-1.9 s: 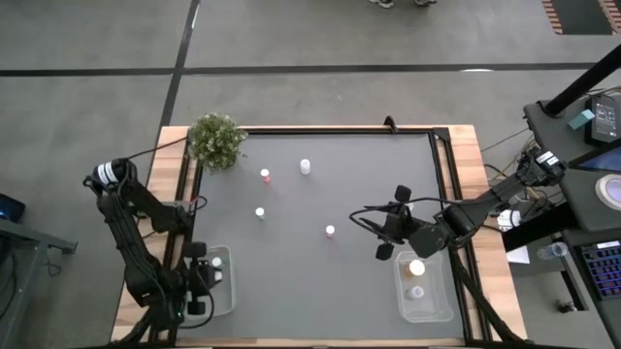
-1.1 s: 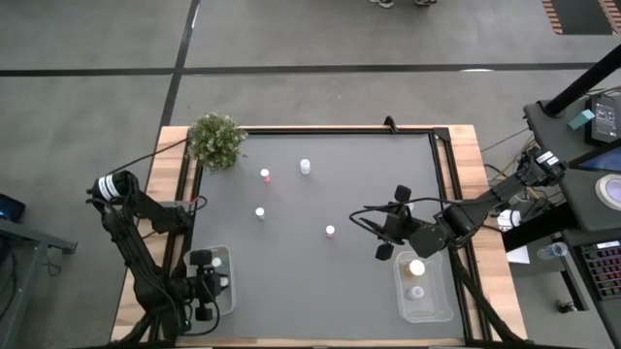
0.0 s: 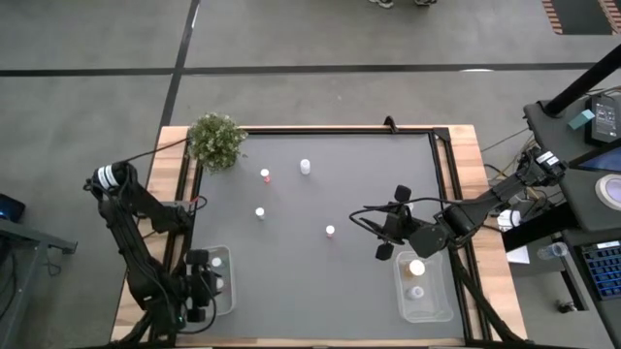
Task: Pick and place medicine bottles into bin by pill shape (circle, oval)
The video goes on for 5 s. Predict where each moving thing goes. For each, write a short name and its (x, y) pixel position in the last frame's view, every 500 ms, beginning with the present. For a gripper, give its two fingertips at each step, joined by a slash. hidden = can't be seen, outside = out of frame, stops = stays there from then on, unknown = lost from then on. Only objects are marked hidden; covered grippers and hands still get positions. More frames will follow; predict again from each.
small white-capped bottle: (260, 213) (260, 213) (260, 213) (260, 213) (260, 213) (260, 213) (260, 224) (260, 235) (260, 244) hidden hidden
robot's left gripper: (220, 279)/(220, 292) (232, 269)/(233, 282) (255, 228)/(258, 241) (259, 211)/(261, 223) (260, 207)/(262, 218) (259, 206)/(261, 218) (263, 208)/(264, 218) (263, 209)/(264, 215) (251, 251)/(251, 257) (211, 280)/(211, 287) (207, 264)/(207, 271)

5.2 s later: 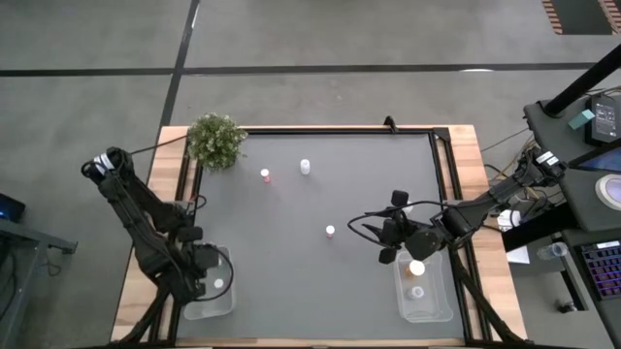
robot's left gripper: (206, 259)/(207, 266) (205, 264)/(206, 271) (205, 263)/(205, 272) (202, 262)/(202, 273) (224, 253)/(226, 265) (269, 227)/(269, 240) (279, 198)/(281, 210) (279, 188)/(282, 200) stops
robot's right gripper: (363, 223)/(365, 215) (363, 223)/(365, 215) (363, 223)/(365, 215) (363, 223)/(365, 215) (362, 224)/(364, 215) (361, 224)/(364, 216) (351, 224)/(355, 214) (364, 208)/(369, 202) (400, 194)/(414, 188) (403, 201)/(416, 196) (399, 204)/(411, 200)

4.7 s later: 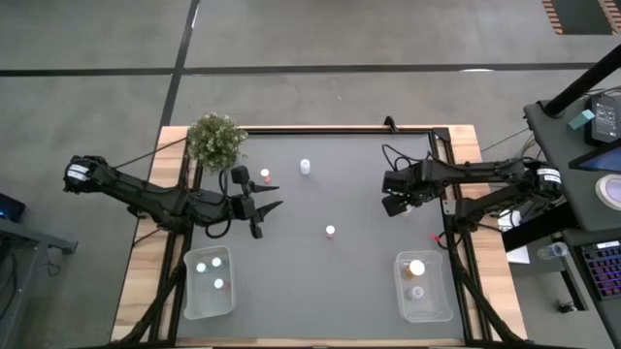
robot's right gripper: (401, 204)/(414, 199) (399, 205)/(411, 200) (400, 207)/(411, 203) (401, 207)/(410, 204) (402, 206)/(410, 204) (394, 208)/(401, 205) (398, 258)/(404, 253) (434, 286)/(441, 282) (436, 278)/(443, 273) (431, 278)/(438, 273) (429, 280)/(439, 274)

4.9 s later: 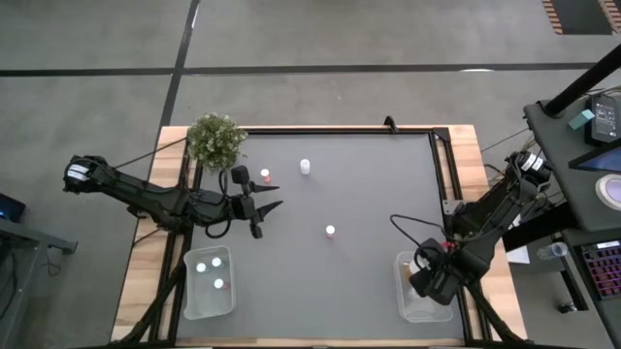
robot's left gripper: (279, 188)/(282, 199) (279, 188)/(282, 199) (279, 186)/(283, 198) (279, 186)/(283, 198) (287, 189)/(290, 201) (299, 192)/(303, 204) (297, 169)/(303, 179) (285, 155)/(291, 166) (268, 153)/(275, 164) stops
robot's right gripper: (428, 280)/(438, 273) (434, 277)/(445, 270) (395, 246)/(404, 238) (354, 224)/(358, 210) (345, 221)/(346, 207) (348, 212)/(349, 198) (344, 188)/(348, 177) (318, 166)/(324, 157) (305, 156)/(315, 148) (300, 161)/(313, 152) (300, 163)/(311, 155)

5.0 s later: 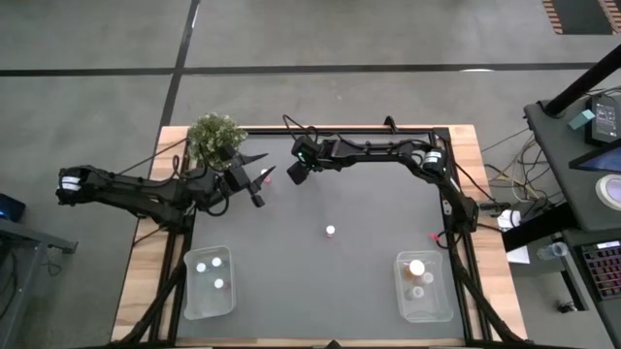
white medicine bottle: hidden hidden hidden hidden (417, 289) (435, 291) (440, 294) (438, 297) (434, 298) stops
robot's right gripper: (300, 163)/(311, 155) (303, 161)/(308, 157) (306, 174)/(311, 168) (336, 213)/(341, 207) (400, 287)/(401, 278) (437, 303)/(436, 293) (439, 297)/(436, 287) (441, 305)/(437, 296) (437, 306)/(433, 297) stops

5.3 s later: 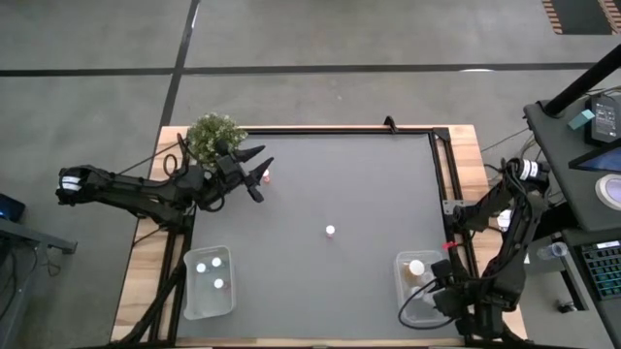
robot's left gripper: (265, 147)/(272, 156) (266, 148)/(273, 158) (272, 159)/(278, 169) (289, 171)/(294, 182) (311, 188)/(314, 199) (331, 209)/(335, 220) (331, 226)/(333, 237) (330, 226)/(332, 237) (329, 223)/(332, 241) (330, 224)/(332, 237) (331, 229)/(331, 234)
robot's right gripper: (437, 309)/(432, 297) (440, 309)/(435, 296) (408, 265)/(407, 251) (370, 252)/(370, 243) (364, 236)/(364, 232) (375, 227)/(375, 224) (385, 221)/(385, 218) stops

